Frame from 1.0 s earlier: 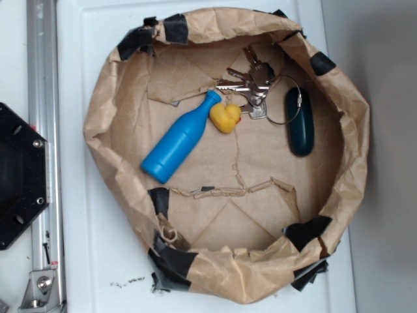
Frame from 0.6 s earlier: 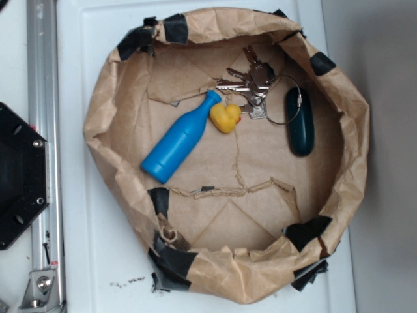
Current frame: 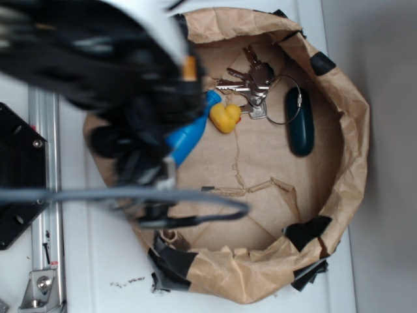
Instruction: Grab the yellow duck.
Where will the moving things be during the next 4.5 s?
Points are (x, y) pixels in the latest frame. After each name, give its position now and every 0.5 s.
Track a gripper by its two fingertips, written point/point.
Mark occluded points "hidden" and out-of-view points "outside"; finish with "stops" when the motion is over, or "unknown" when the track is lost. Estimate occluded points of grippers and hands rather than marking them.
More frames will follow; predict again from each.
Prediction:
yellow rubber duck: (225, 118) (232, 122) (238, 125) hidden hidden hidden (238, 120) (239, 117) (240, 115) (233, 111)
robot's right gripper: (160, 76)/(166, 155) (223, 94)/(218, 154) (237, 68)/(230, 121) (233, 85)/(232, 118) (231, 110)/(232, 131) (231, 87)/(232, 133) (231, 69)/(231, 132) (244, 76)/(241, 134) (255, 72)/(251, 119) (248, 81)/(245, 119)

